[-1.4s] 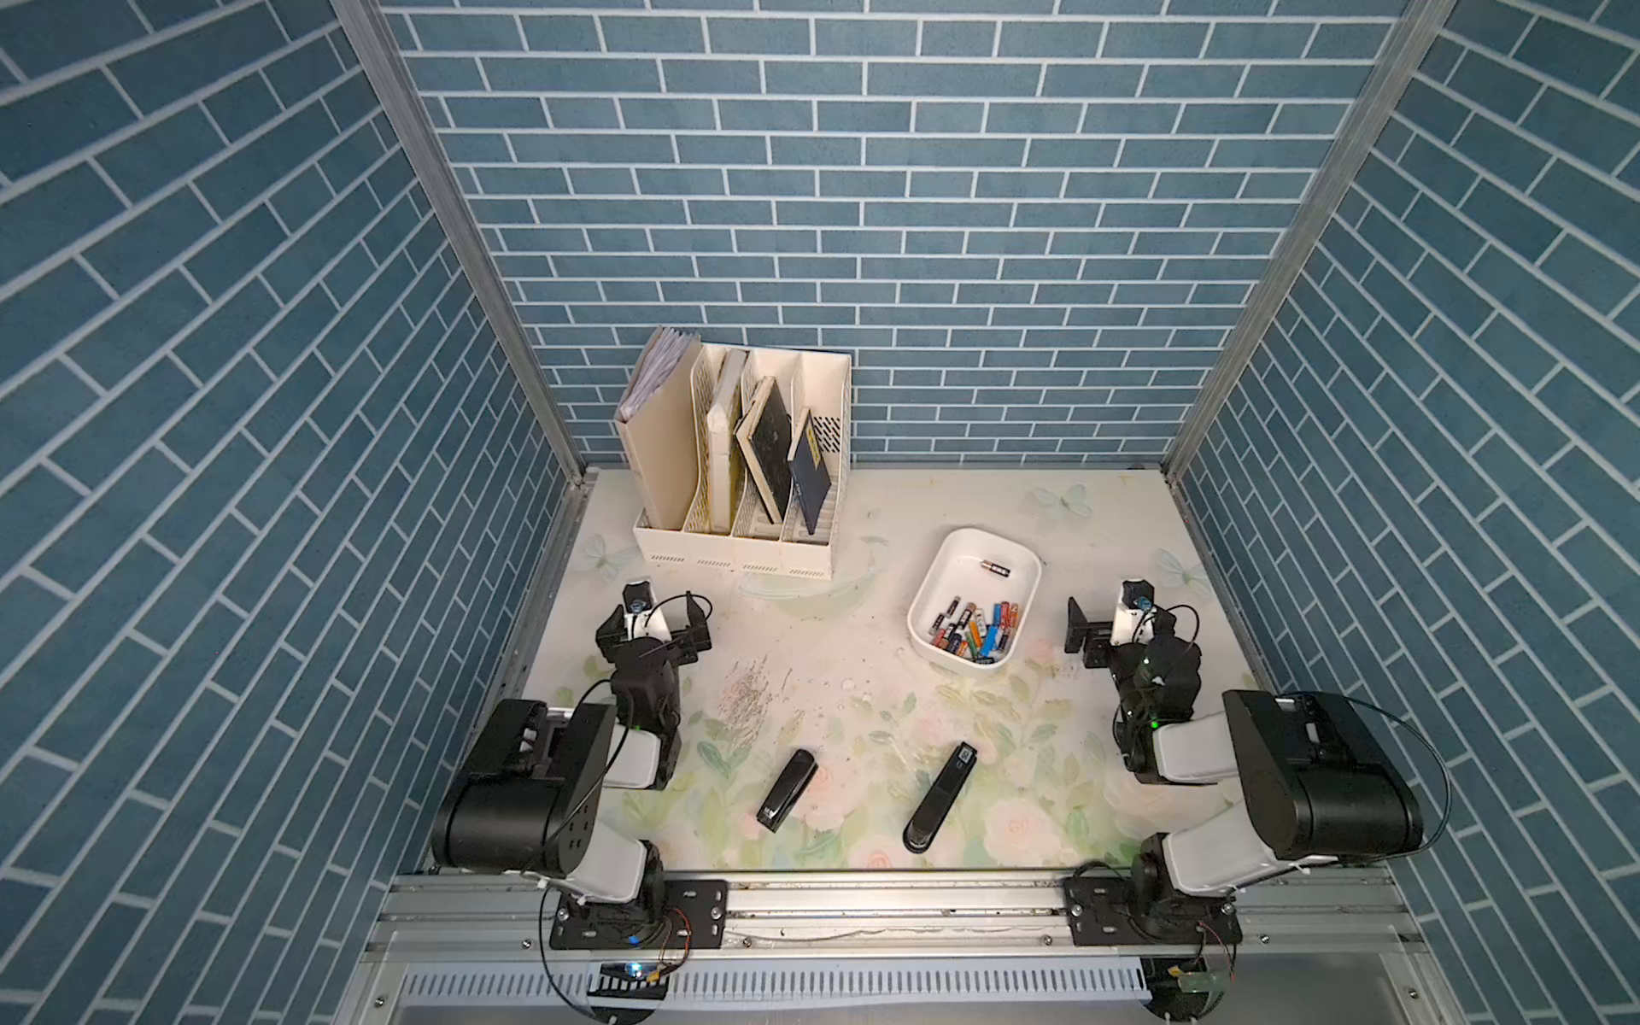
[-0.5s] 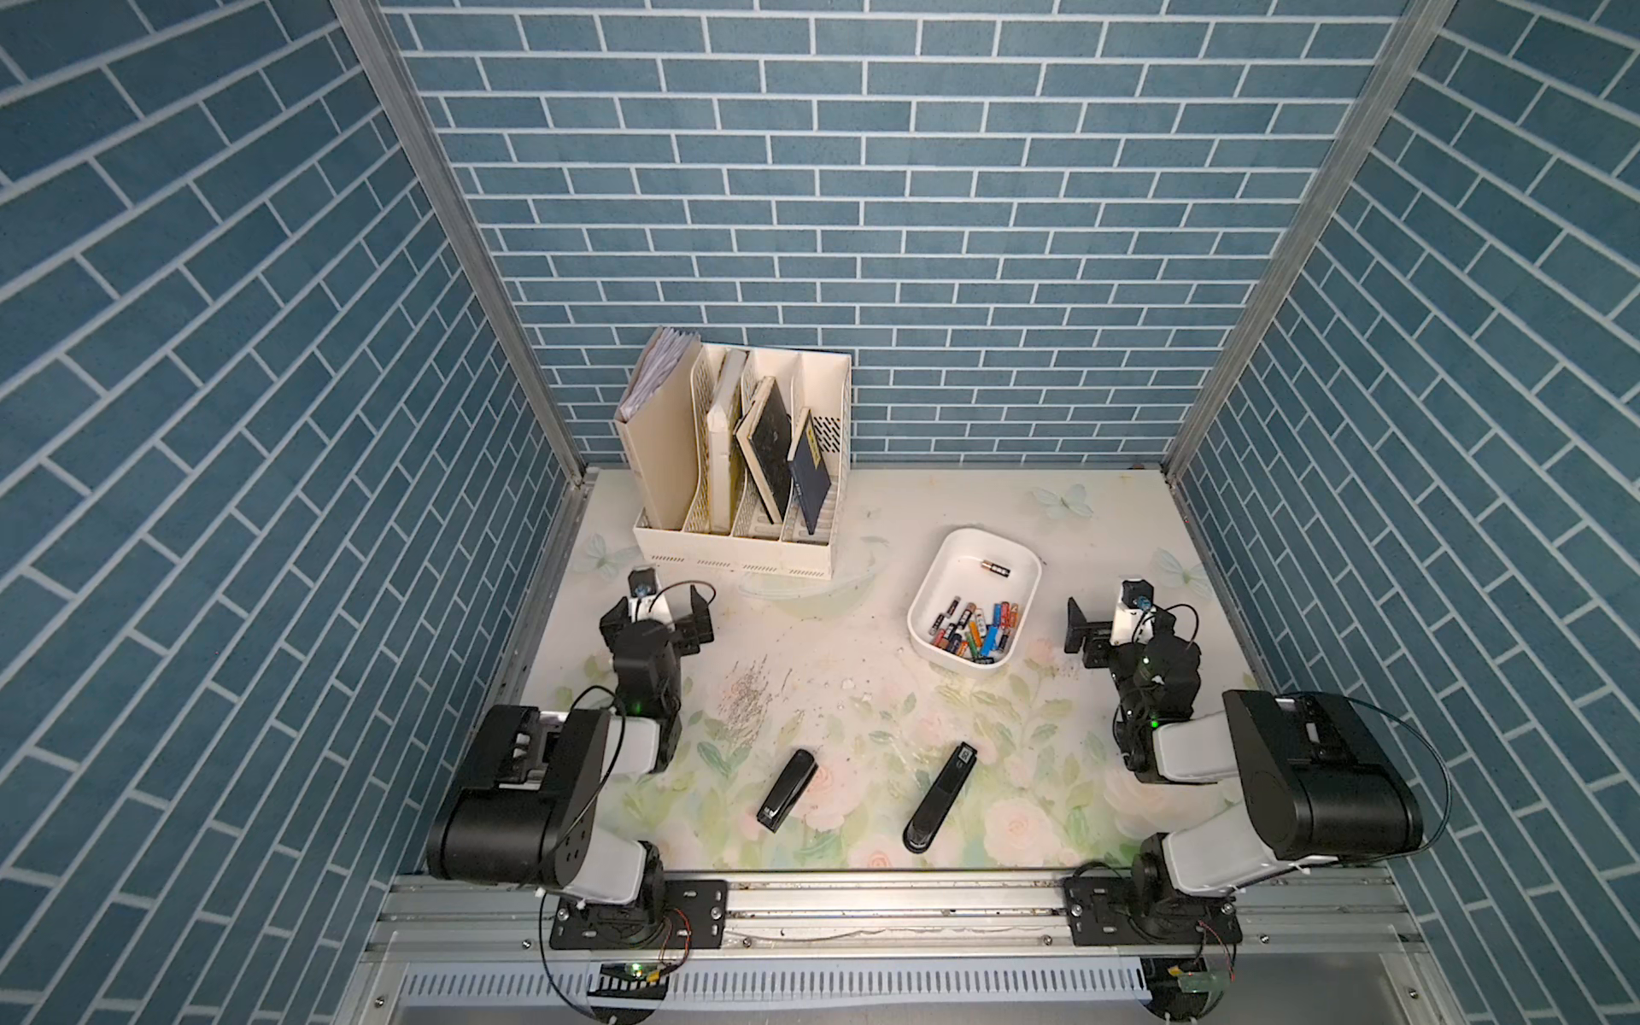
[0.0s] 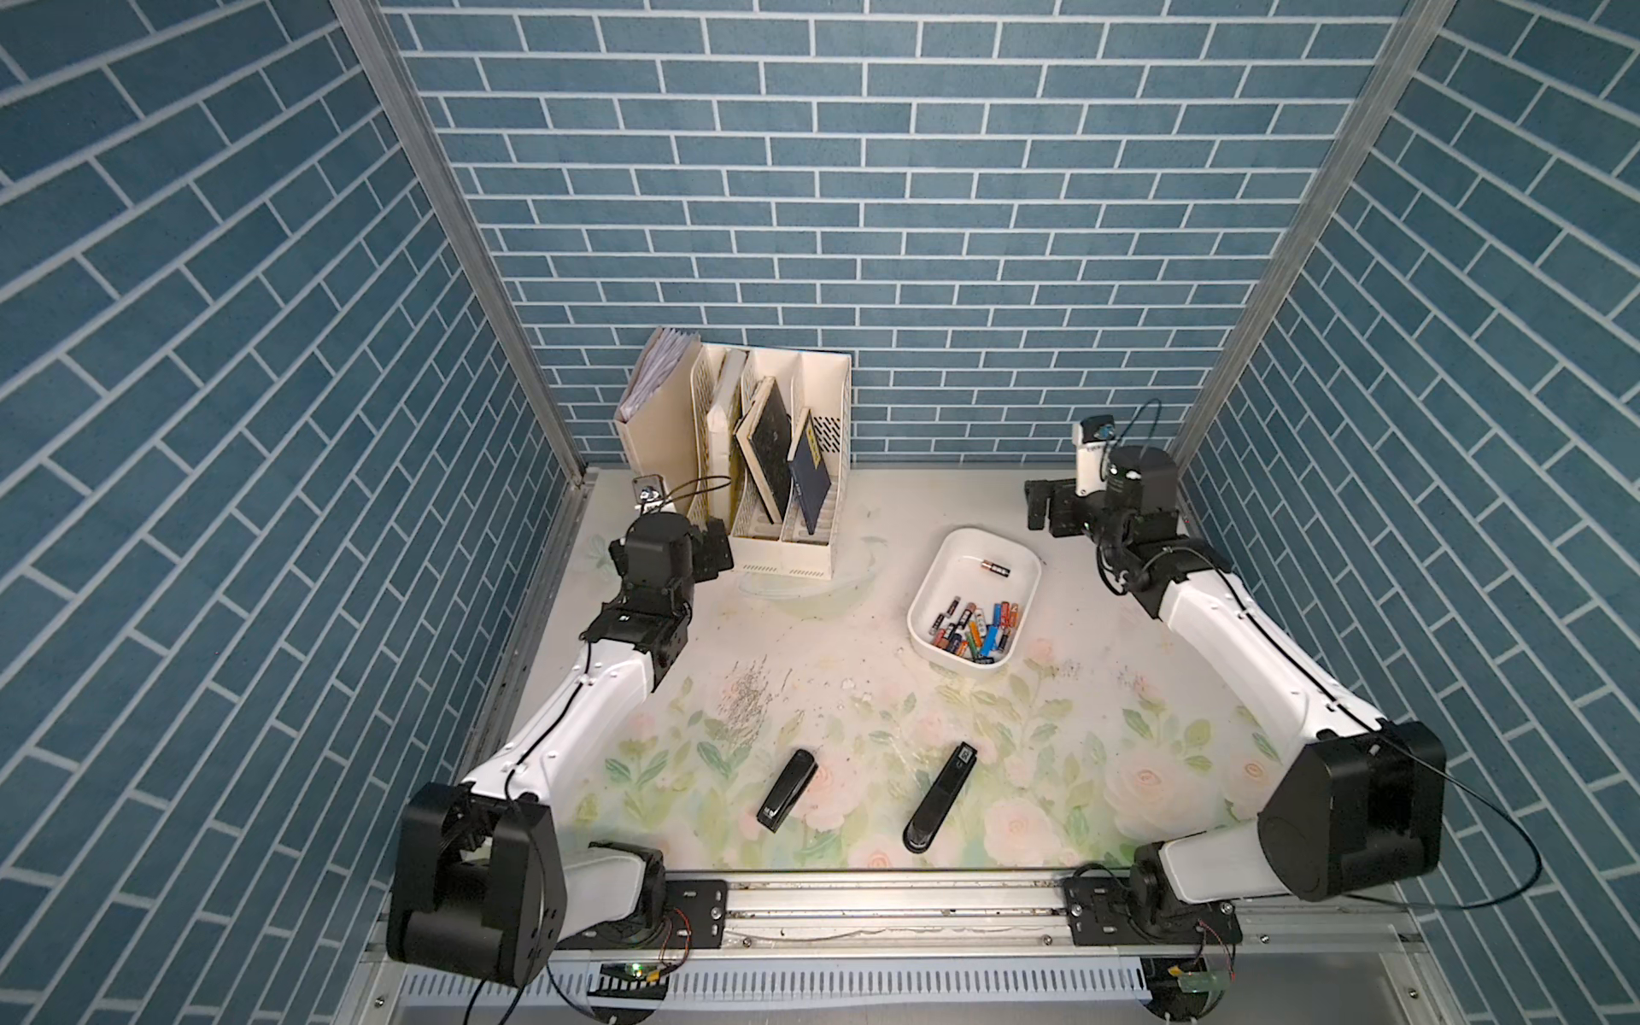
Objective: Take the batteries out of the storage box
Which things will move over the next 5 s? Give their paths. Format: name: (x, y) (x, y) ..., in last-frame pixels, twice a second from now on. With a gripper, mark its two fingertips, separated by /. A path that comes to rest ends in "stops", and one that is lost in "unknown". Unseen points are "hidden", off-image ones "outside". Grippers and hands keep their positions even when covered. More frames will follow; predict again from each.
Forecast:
white storage box: (976, 600) (960, 608) (943, 616) (927, 624) (914, 633) stops
white battery: (969, 623) hidden hidden hidden hidden hidden hidden (912, 666) (912, 666) hidden hidden
black and copper battery: (963, 618) hidden hidden hidden hidden hidden hidden (897, 664) stops
dark battery: (951, 607) hidden hidden hidden hidden (867, 653) stops
robot's left gripper: (646, 536)/(713, 523) (680, 567)/(746, 555) (695, 582)/(759, 570) (702, 588)/(766, 577) (716, 596)/(781, 587) (733, 589)/(797, 583) (738, 586)/(802, 581) (743, 587)/(806, 581) (745, 592)/(808, 586) (753, 596)/(815, 592) (759, 593)/(819, 591)
robot's right gripper: (1023, 487)/(1087, 481) (941, 590)/(994, 576) (900, 629)/(948, 607) (866, 662)/(907, 632) (872, 695)/(909, 660) (892, 708)/(930, 671) (900, 701)/(938, 666) (900, 644)/(919, 631) (902, 654)/(916, 644) (909, 666)/(921, 659) (910, 667)/(917, 662)

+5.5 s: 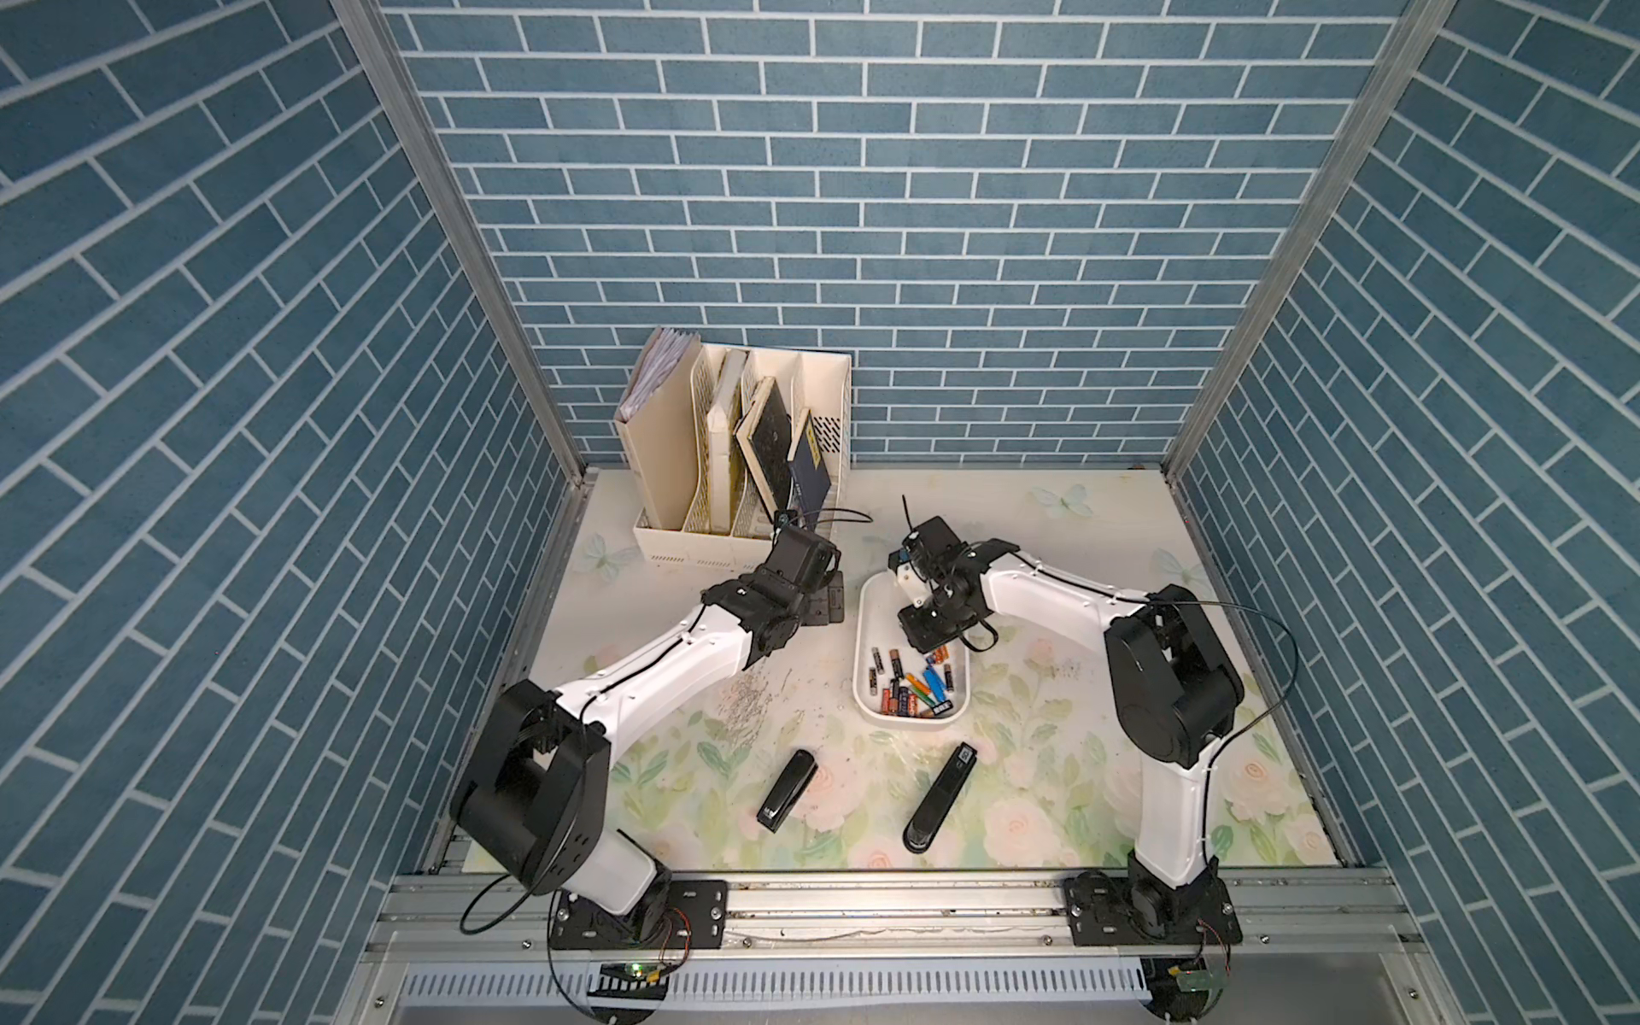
white battery: (917, 651) (976, 592) (997, 626) (1008, 647) stops
robot's left gripper: (772, 590)/(831, 589) (793, 586)/(851, 587) (804, 590)/(862, 593) (811, 595)/(868, 599) (812, 596)/(869, 600) (812, 596)/(869, 600) (815, 587)/(872, 592) (819, 567)/(878, 573) (839, 576)/(895, 583) (865, 612)/(912, 618) (884, 653)/(910, 657)
robot's right gripper: (913, 640)/(920, 636) (967, 579)/(974, 577) (1003, 633)/(1010, 632) (1001, 643)/(1009, 643) (1000, 646)/(1009, 646) (998, 645)/(1011, 645) (993, 644)/(1014, 643) (988, 628)/(1018, 628) (988, 610)/(1019, 610) (989, 591)/(1021, 590) (989, 590)/(1021, 589)

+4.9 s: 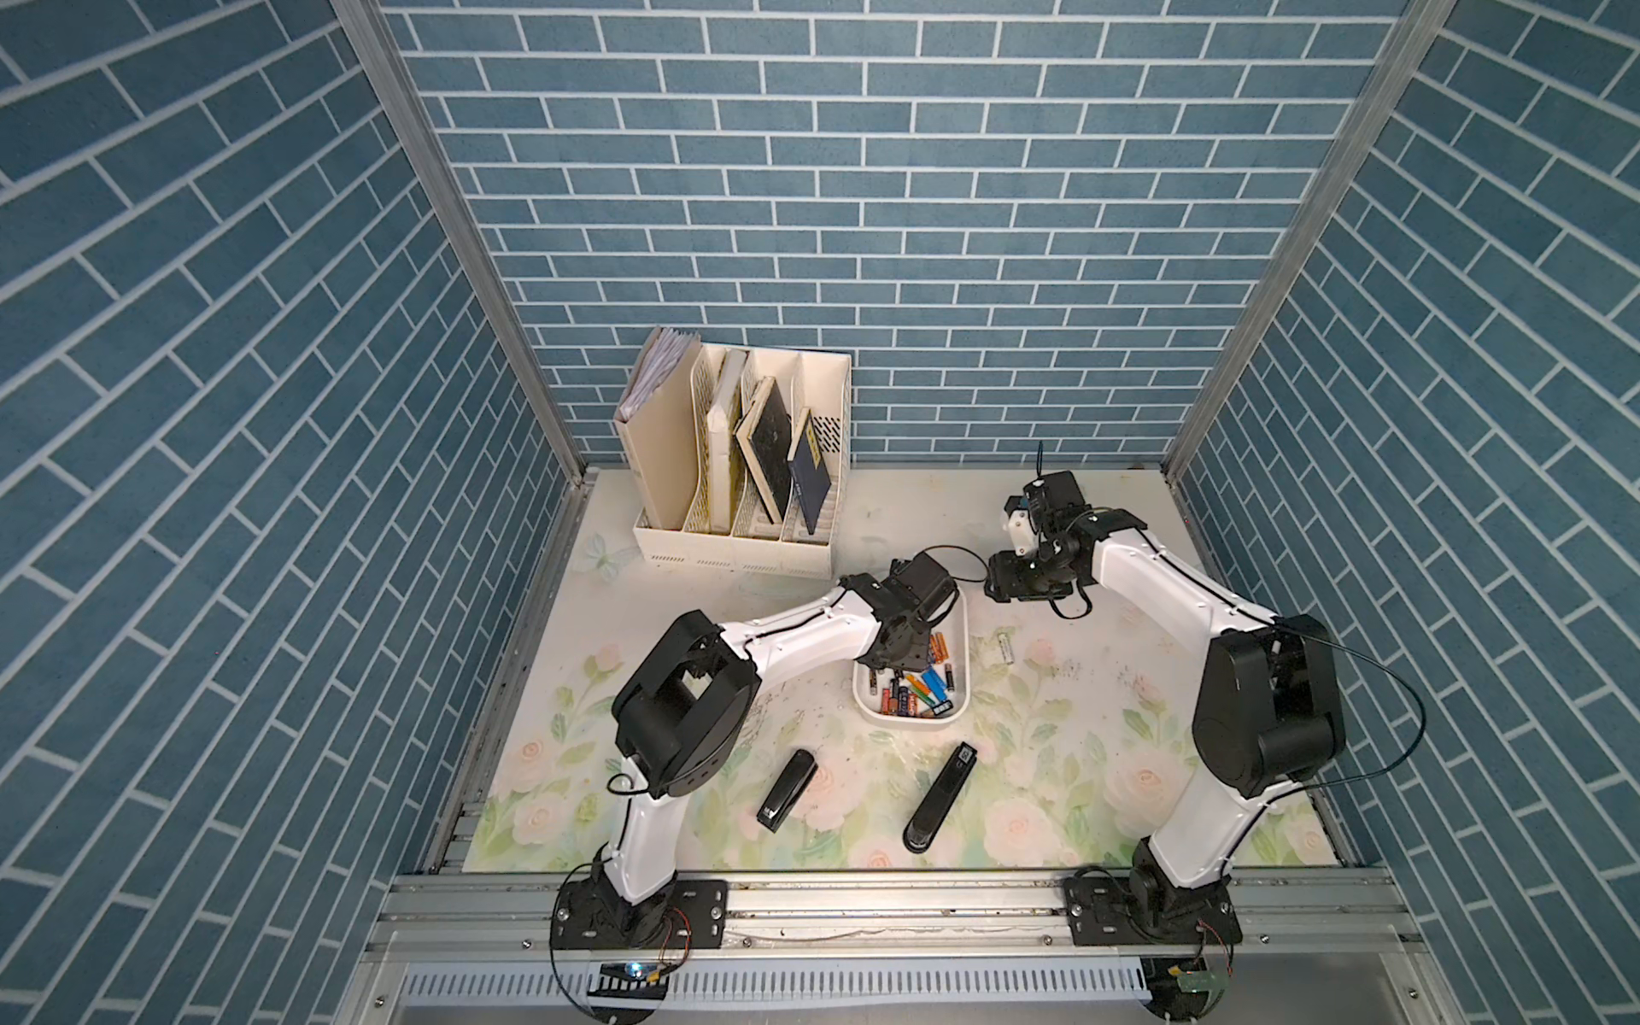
robot's left gripper: (883, 651)/(911, 655) (886, 663)/(906, 666) (890, 667)/(905, 670) (891, 667)/(906, 669) (891, 668)/(907, 670) (885, 671)/(901, 672) (890, 670)/(902, 671) (896, 666)/(906, 667) (900, 662)/(909, 662) (892, 637)/(902, 637) (856, 594)/(866, 593)

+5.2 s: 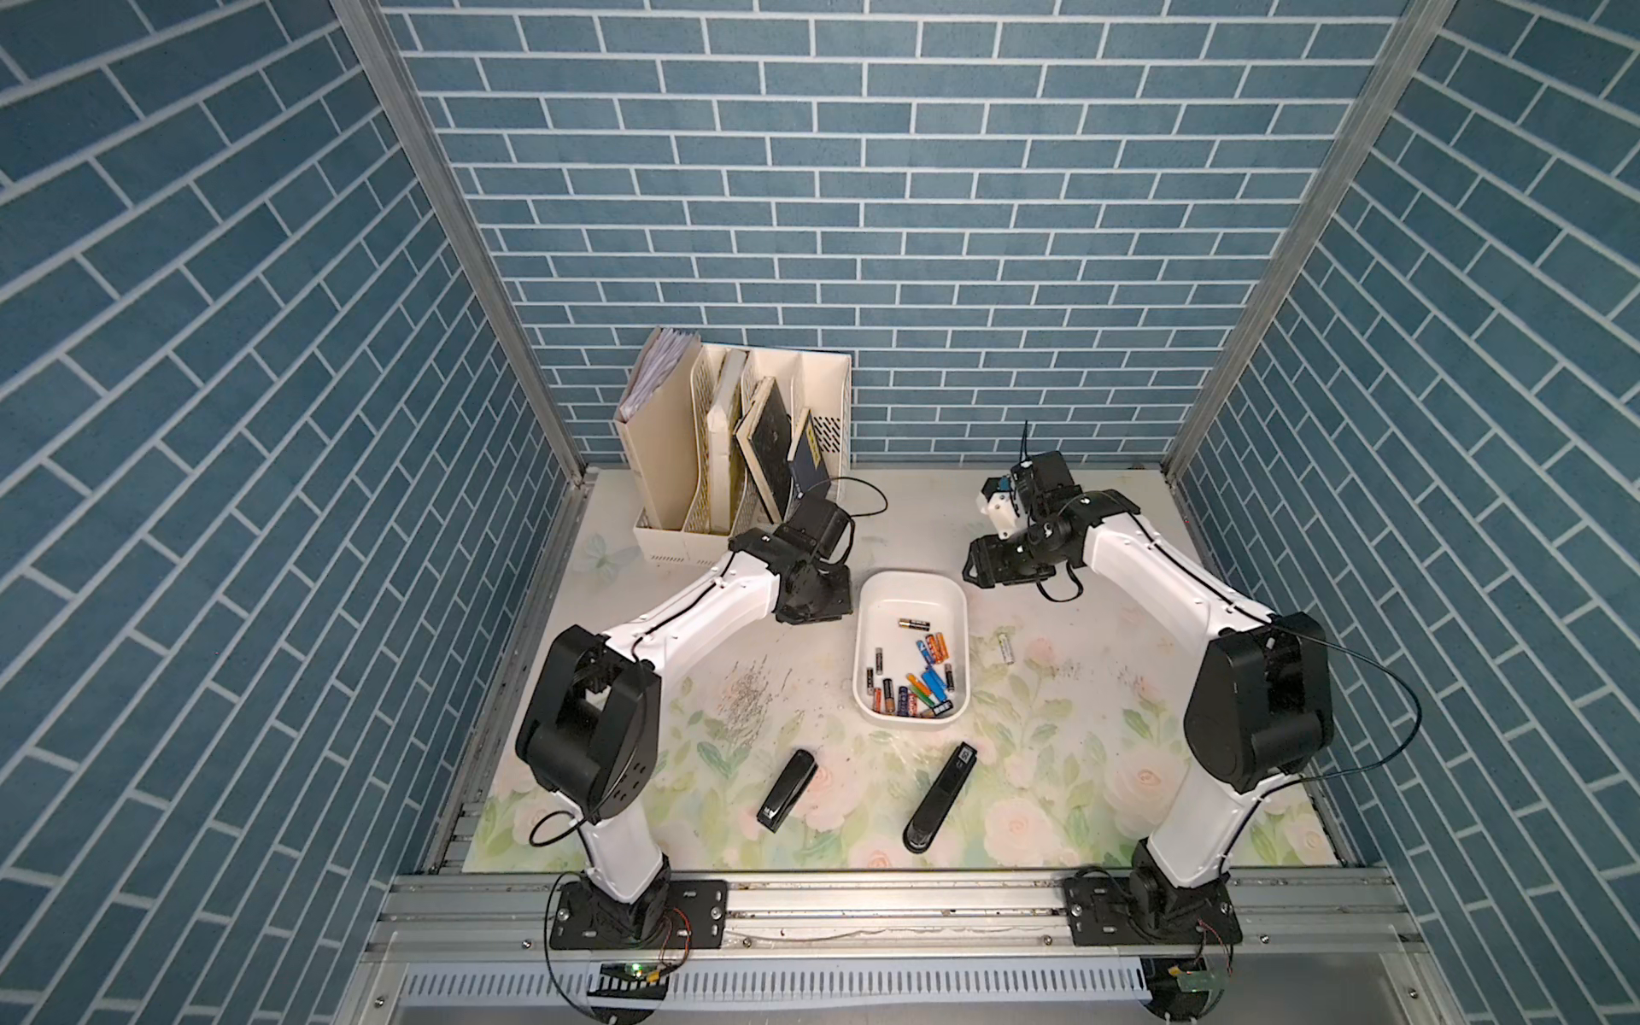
robot's left gripper: (828, 611)/(838, 610) (823, 651)/(832, 650) (824, 657)/(835, 657) (819, 655)/(839, 655) (820, 642)/(847, 641) stops
robot's right gripper: (963, 577)/(994, 573) (944, 588)/(976, 584) (946, 599)/(977, 594) (946, 599)/(978, 594) (945, 595)/(976, 590) (928, 596)/(960, 590) (904, 622)/(927, 615) (910, 644)/(926, 638) (915, 653)/(929, 648) stops

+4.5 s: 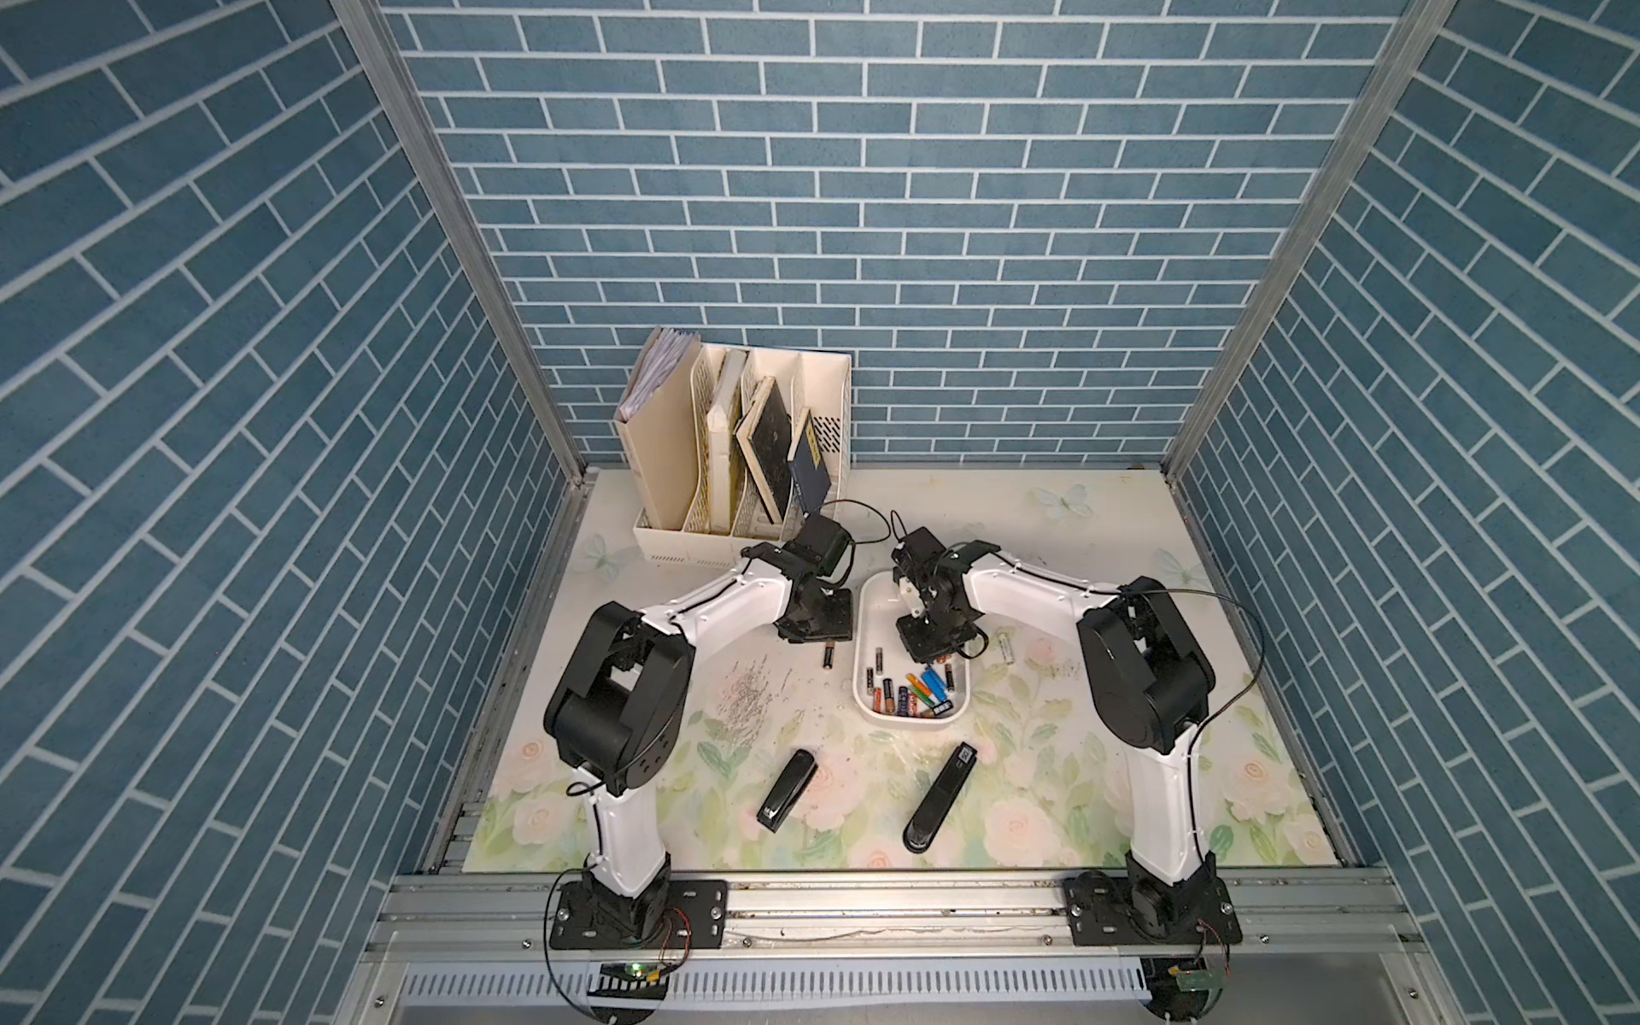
blue battery: (925, 651) (925, 651) (925, 651) (925, 651) (920, 646) (930, 616) (1007, 590) (1038, 635) (1030, 641) stops
robot's right gripper: (915, 659)/(926, 655) (916, 658)/(923, 655) (915, 657)/(921, 654) (912, 656)/(918, 654) (908, 651)/(913, 649) (920, 608)/(925, 607) (1004, 586)/(1010, 585) (1031, 632)/(1037, 632) (1026, 639)/(1031, 639) stops

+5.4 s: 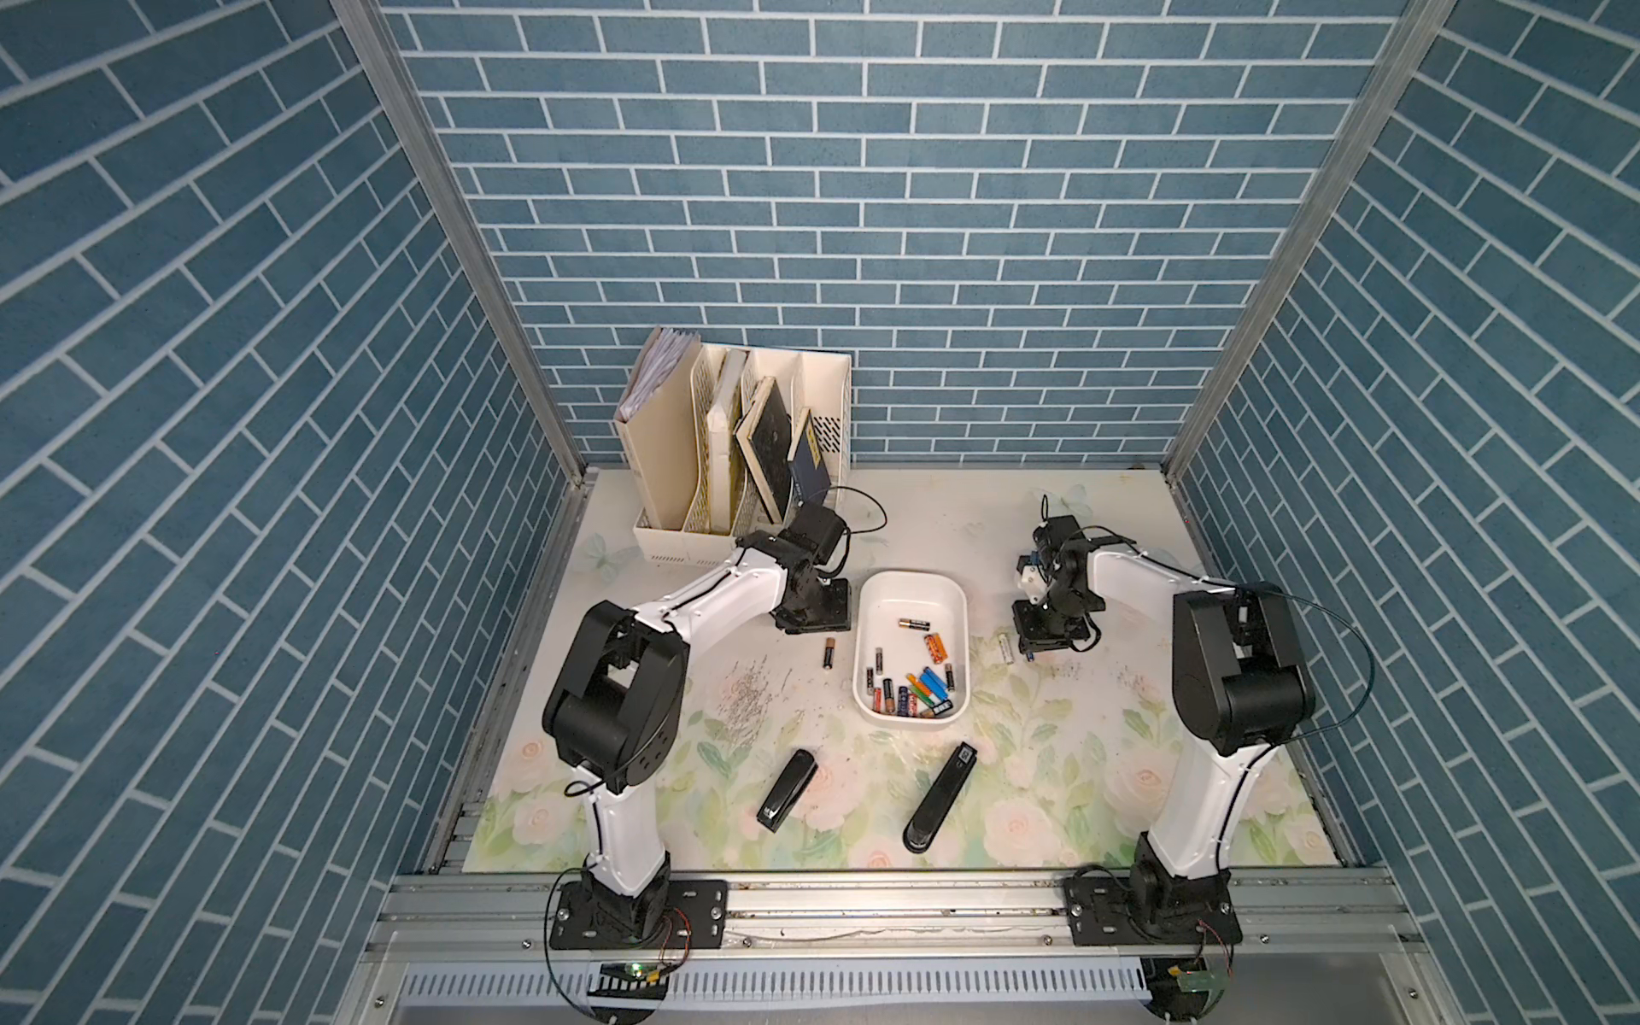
robot's left gripper: (818, 625)/(848, 623) (817, 621)/(849, 619) (820, 602)/(852, 600) (848, 569)/(883, 571) (881, 621)/(912, 626) (878, 647)/(903, 652) (879, 647)/(903, 652) (880, 650)/(904, 655) (878, 658)/(901, 662) (889, 660)/(900, 662) (893, 650)/(901, 652)
robot's right gripper: (1022, 649)/(1032, 649) (1020, 649)/(1034, 649) (1019, 648)/(1034, 647) (1017, 627)/(1033, 627) (1018, 598)/(1035, 597) stops

